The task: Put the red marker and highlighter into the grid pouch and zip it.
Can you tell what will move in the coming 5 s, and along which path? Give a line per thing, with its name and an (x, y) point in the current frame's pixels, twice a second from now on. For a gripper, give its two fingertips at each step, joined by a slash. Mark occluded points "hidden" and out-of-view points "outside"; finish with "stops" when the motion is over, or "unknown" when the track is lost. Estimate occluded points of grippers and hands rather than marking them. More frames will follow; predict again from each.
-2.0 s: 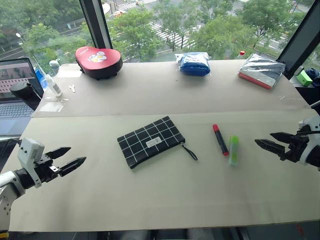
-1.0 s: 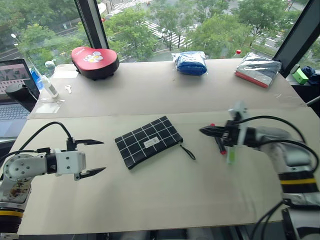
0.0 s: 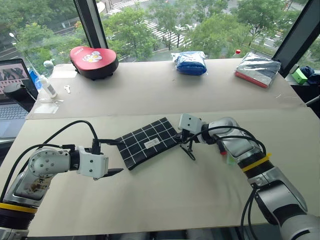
black grid pouch: (151, 143) (151, 143) (151, 143) (151, 143) (151, 143) (153, 140) (151, 136) (153, 131) (155, 127) (156, 125) (158, 125)
left gripper: (125, 143)/(123, 169) (129, 153)/(129, 176) (134, 146)/(134, 167) (141, 144)/(143, 163) (144, 151)/(145, 161) (145, 153)/(146, 154) (144, 149)/(145, 151) (146, 142)/(147, 144) (148, 135)/(149, 137) (149, 132)/(150, 134) (150, 131)/(151, 133)
right gripper: (174, 139)/(175, 136) (176, 140)/(178, 138) (178, 141)/(179, 139) (178, 142)/(179, 139) (178, 142)/(179, 139) (178, 139)/(181, 135) (180, 128)/(188, 118) (180, 127)/(187, 118) (180, 125)/(186, 118) (177, 125)/(180, 122) (168, 130)/(170, 128)

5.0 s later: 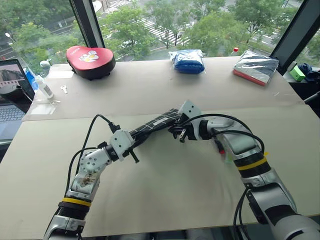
black grid pouch: (158, 125) (161, 125) (164, 124) (165, 124) stops
red and black marker: (220, 140) (220, 140) (220, 140) (220, 140) (220, 140) (220, 140) (220, 140) (220, 140) (212, 141) (193, 142) (173, 144)
green highlighter: (233, 151) (233, 151) (233, 151) (233, 151) (233, 151) (233, 151) (233, 151) (234, 149) (236, 148) (227, 134) (212, 113)
left gripper: (150, 131)/(151, 133) (152, 131)/(153, 133) (154, 131)/(155, 133) (154, 130)/(155, 133) stops
right gripper: (168, 130)/(170, 128) (179, 133)/(182, 129) (190, 136)/(194, 129) (210, 139)/(218, 131) (229, 139)/(246, 124) (225, 152)/(246, 136) (226, 162)/(241, 145) (226, 157)/(236, 143) (231, 154)/(236, 142) (226, 141)/(229, 131) (213, 121)/(218, 113)

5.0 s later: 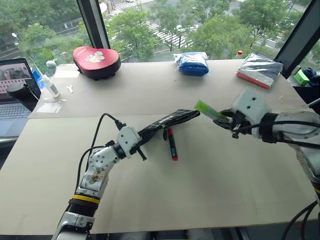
black grid pouch: (167, 123) (167, 124) (167, 124) (166, 121) (167, 122) (167, 122) (168, 125) (168, 123) (165, 116) (164, 120) (161, 115)
red and black marker: (173, 144) (162, 145) (157, 146) stops
green highlighter: (212, 113) (203, 121) (203, 125) (202, 122) (203, 120) (204, 118) (196, 123) (176, 127) hidden hidden hidden
left gripper: (155, 129)/(157, 131) (155, 130)/(157, 132) (155, 130)/(157, 132) (155, 129)/(156, 131) (155, 129)/(156, 131) (156, 130)/(157, 132) (157, 131)/(158, 133) (157, 131)/(158, 133) (157, 129)/(158, 131) (154, 124)/(155, 126) (153, 119)/(154, 121)
right gripper: (213, 121)/(218, 113) (205, 126)/(208, 118) (206, 130)/(209, 122) (204, 128)/(207, 119) (206, 125)/(209, 116) (206, 123)/(209, 114) (197, 127)/(200, 119) (177, 128)/(178, 118) (174, 115)/(180, 97) (179, 127)/(185, 113) (170, 144)/(177, 130)

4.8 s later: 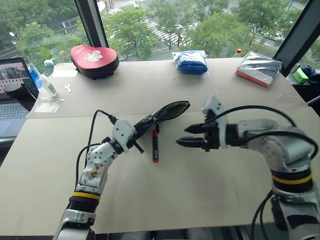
black grid pouch: (160, 116) (161, 114) (162, 114) (162, 114) (162, 114) (163, 114) (163, 114) (164, 115) (166, 116) (164, 115) (168, 116)
red and black marker: (155, 146) (155, 146) (154, 146) (153, 146) (160, 143) (181, 134) (208, 117) (209, 109) (189, 109) (172, 116) (182, 108)
right gripper: (176, 142)/(184, 130) (160, 147)/(165, 130) (149, 147)/(152, 127) (145, 149)/(147, 129) (154, 145)/(156, 133) (176, 133)/(179, 129) (202, 117)/(205, 113) (204, 111)/(205, 106) (184, 113)/(184, 108) (168, 120)/(167, 114) (178, 112)/(177, 106)

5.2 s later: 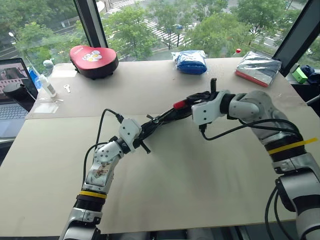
black grid pouch: (171, 116) (171, 116) (170, 113) (170, 116) (171, 118) (173, 119) (173, 131) (169, 134) (168, 134) (166, 132) (165, 131)
red and black marker: (192, 101) (198, 106) (190, 104) (178, 114) hidden hidden hidden hidden hidden hidden hidden
left gripper: (158, 121)/(159, 124) (158, 121)/(159, 124) (158, 121)/(159, 122) (158, 121)/(159, 122) (159, 122)/(160, 124) (161, 123)/(162, 125) (162, 139)/(163, 140) (163, 145)/(165, 146) (163, 145)/(164, 147) stops
right gripper: (188, 104)/(187, 98) (194, 110)/(193, 104) (186, 107)/(185, 102) (173, 119)/(172, 113) (178, 127)/(180, 119) (183, 136)/(189, 125) (167, 117)/(174, 107) (160, 136)/(169, 124) (159, 138)/(165, 124) (156, 143)/(164, 126) (157, 142)/(162, 134)

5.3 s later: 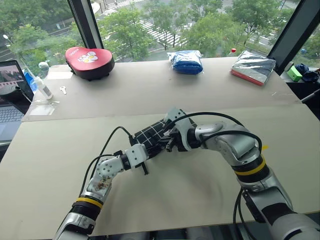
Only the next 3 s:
black grid pouch: (164, 130) (168, 126) (173, 122) (179, 129) (182, 138) (182, 147) (182, 147)
left gripper: (162, 146)/(162, 149) (162, 137)/(163, 139) (163, 132)/(164, 134) (166, 136)/(167, 138) (169, 145)/(170, 148) (165, 139)/(169, 155) (111, 131)/(121, 134)
right gripper: (158, 142)/(161, 139) (182, 123)/(184, 121) (209, 113)/(210, 110) (222, 132)/(227, 126) (229, 172)/(235, 160) (243, 157)/(253, 147) (243, 145)/(253, 138)

